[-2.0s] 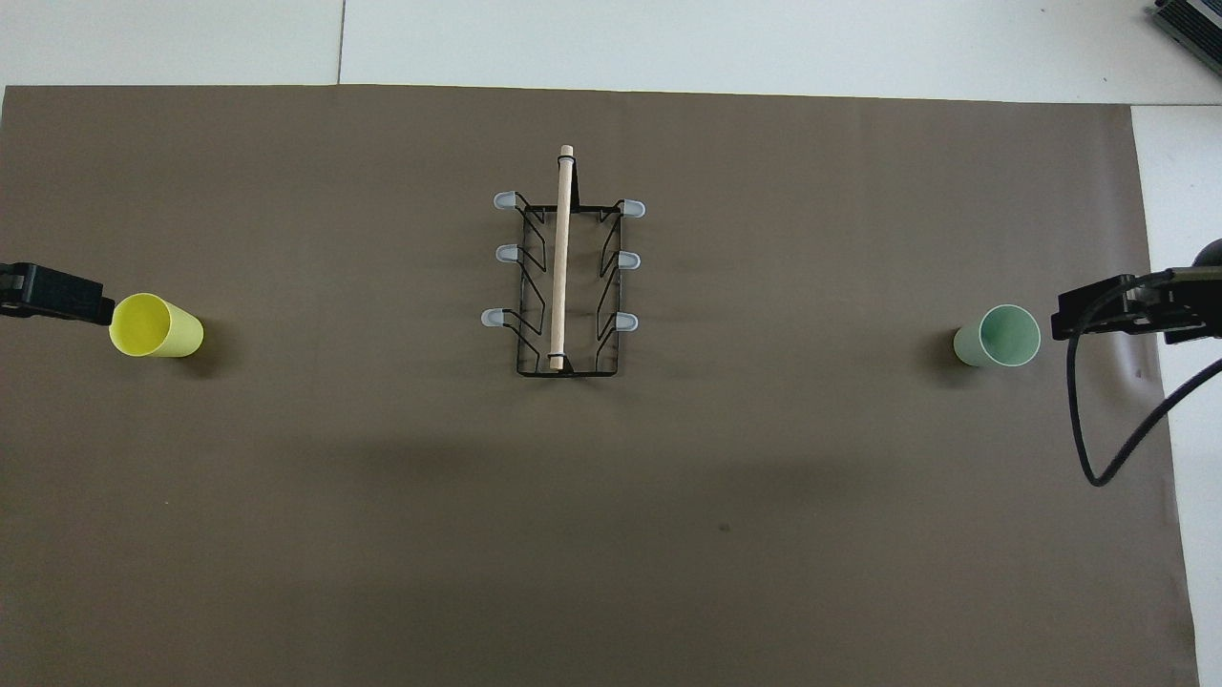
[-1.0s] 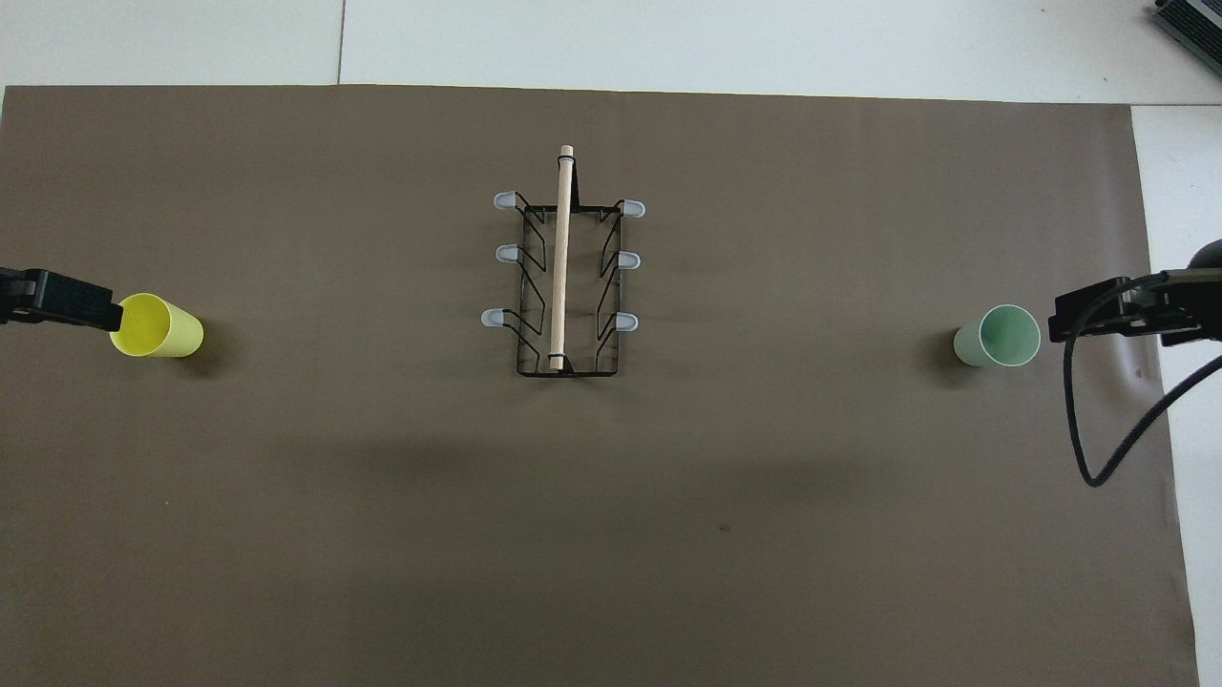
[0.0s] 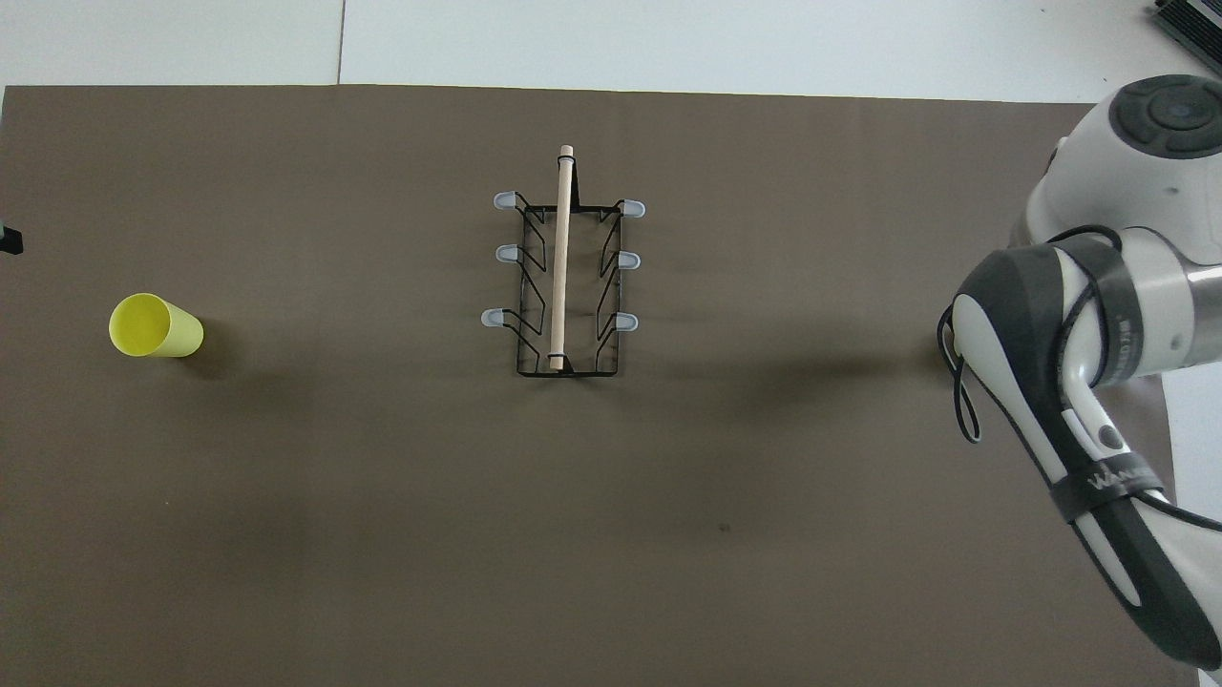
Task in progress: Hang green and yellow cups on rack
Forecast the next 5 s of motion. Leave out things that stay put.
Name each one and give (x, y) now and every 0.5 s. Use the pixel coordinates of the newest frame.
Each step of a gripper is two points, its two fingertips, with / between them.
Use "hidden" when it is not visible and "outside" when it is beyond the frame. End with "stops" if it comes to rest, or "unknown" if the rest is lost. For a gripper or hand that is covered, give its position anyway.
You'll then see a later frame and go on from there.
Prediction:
yellow cup: (157, 326) (157, 326) (157, 326) (157, 326) (157, 326) (157, 326) (157, 326) (157, 326) (156, 322) (138, 309) (119, 297)
pale green cup: hidden hidden (997, 338) (997, 338) (997, 338) (997, 338) (1003, 343) (1004, 343) (988, 334) (937, 309) (885, 284)
robot's left gripper: (7, 242)/outside (3, 248)/outside (33, 271)/(0, 339) (62, 277)/(60, 348) (98, 313)/(115, 378) (141, 326)/(169, 384) (141, 314)/(178, 367) (152, 299)/(192, 352) (163, 296)/(202, 348) (174, 299)/(201, 334) (149, 277)/(178, 314)
robot's right gripper: (1050, 295)/(972, 328) (1012, 287)/(977, 355) (988, 300)/(994, 371) (968, 302)/(986, 368) (962, 304)/(987, 368) (986, 306)/(1007, 370) (990, 317)/(1003, 364) (990, 314)/(997, 362) (977, 308)/(965, 358) (934, 290)/(904, 334) (890, 269)/(853, 306)

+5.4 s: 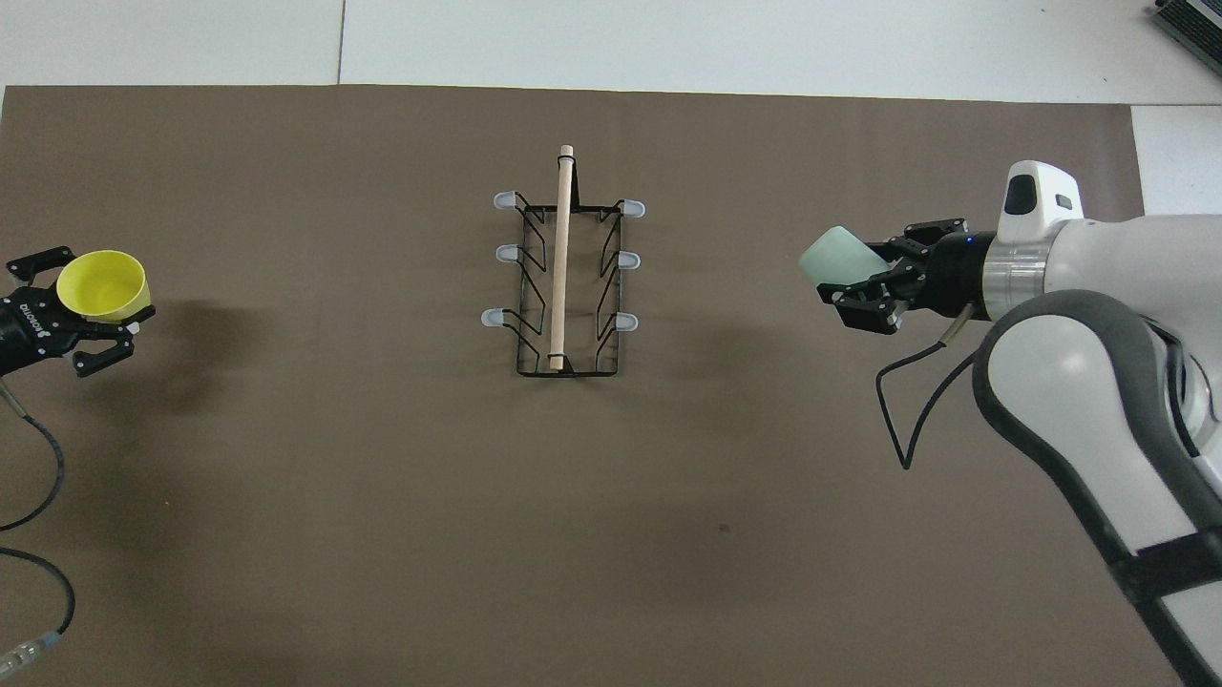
yellow cup: (105, 288) (72, 281) (72, 281) (90, 282) (137, 275) (193, 265) (242, 256) (276, 247) (306, 246) (331, 258) (375, 282)
pale green cup: (846, 265) (808, 269) (764, 306) (690, 307) (658, 301) (637, 311) (627, 316) (633, 308) (619, 314) (622, 318) (624, 327)
robot's left gripper: (118, 260)/(147, 303) (84, 248)/(110, 297) (85, 243)/(100, 298) (102, 244)/(106, 302) (134, 237)/(128, 296) (191, 226)/(182, 285) (215, 213)/(205, 273) (248, 206)/(237, 268) (281, 211)/(264, 271) (325, 220)/(304, 277) (377, 239)/(348, 291)
robot's right gripper: (851, 253)/(818, 290) (820, 244)/(792, 290) (754, 285)/(728, 334) (692, 281)/(659, 326) (657, 282)/(621, 325) (648, 291)/(614, 333) (636, 295)/(602, 337) (645, 283)/(610, 327) (629, 290)/(595, 334) (633, 295)/(599, 337) (639, 295)/(598, 347)

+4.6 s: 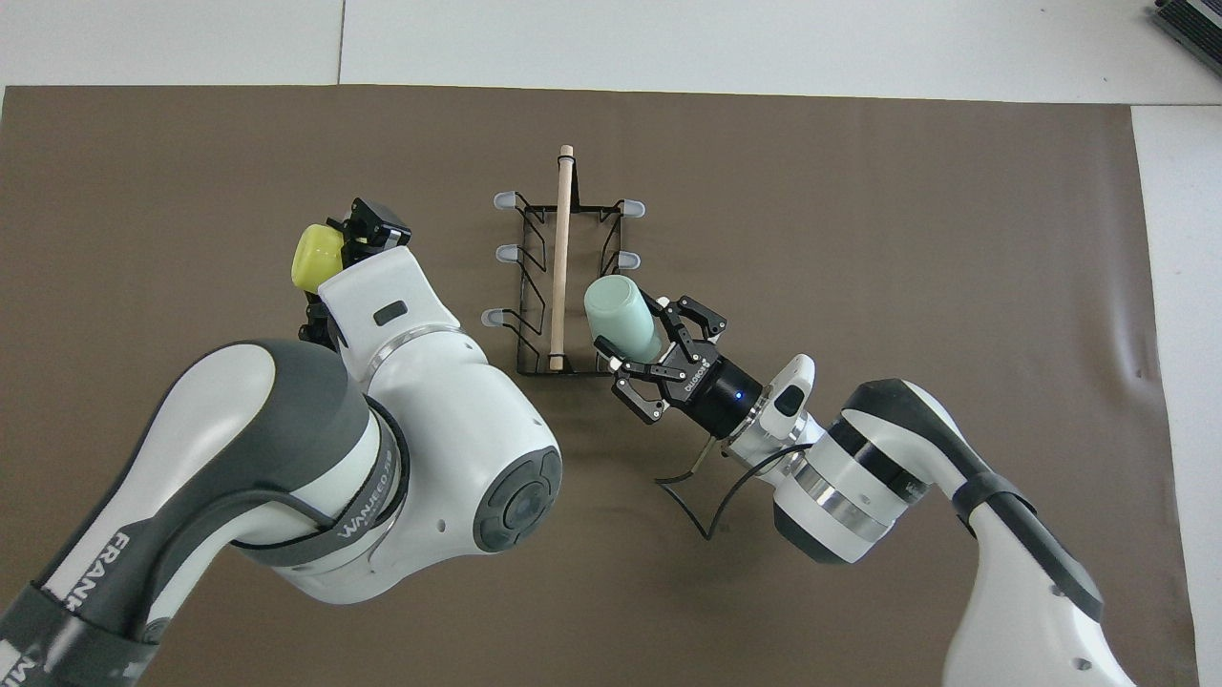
yellow cup: (334, 260) (380, 285) (422, 308) (461, 318) (479, 326) (489, 332) (497, 327) (508, 321) stops
robot's left gripper: (330, 219)/(307, 275) (385, 245)/(355, 296) (428, 269)/(393, 313) (457, 277)/(422, 317) (480, 285)/(444, 323) (495, 293)/(459, 331) (501, 285)/(460, 330) (524, 271)/(470, 329) (488, 272)/(435, 338) (416, 238)/(359, 301) (377, 200)/(308, 253)
robot's right gripper: (633, 295)/(599, 337) (642, 294)/(598, 350) (673, 279)/(627, 336) (731, 249)/(679, 306) (845, 243)/(803, 308) (967, 242)/(938, 314) (1035, 228)/(1006, 301) (1097, 201)/(1056, 275) (1123, 191)/(1065, 261) (1050, 222)/(979, 278) (1046, 298)/(949, 318)

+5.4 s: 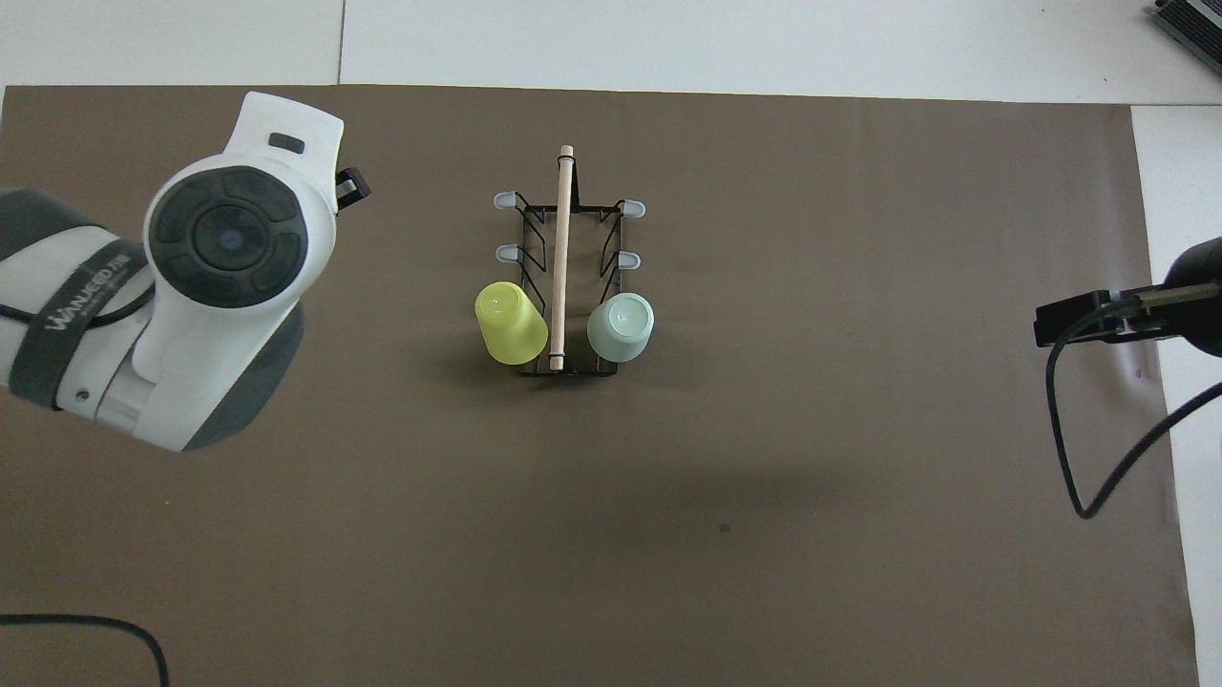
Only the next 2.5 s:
robot's left gripper: (330, 194)/(249, 238) (215, 221)/(113, 245) (164, 255)/(60, 264) (99, 297)/outside (114, 311)/(4, 303) (89, 311)/outside
robot's right gripper: (1153, 326)/(1044, 332) (1160, 346)/(1056, 346) (1149, 350)/(1046, 351) (1126, 359)/(1024, 363) (1145, 359)/(1042, 362) (1163, 358)/(1060, 363)

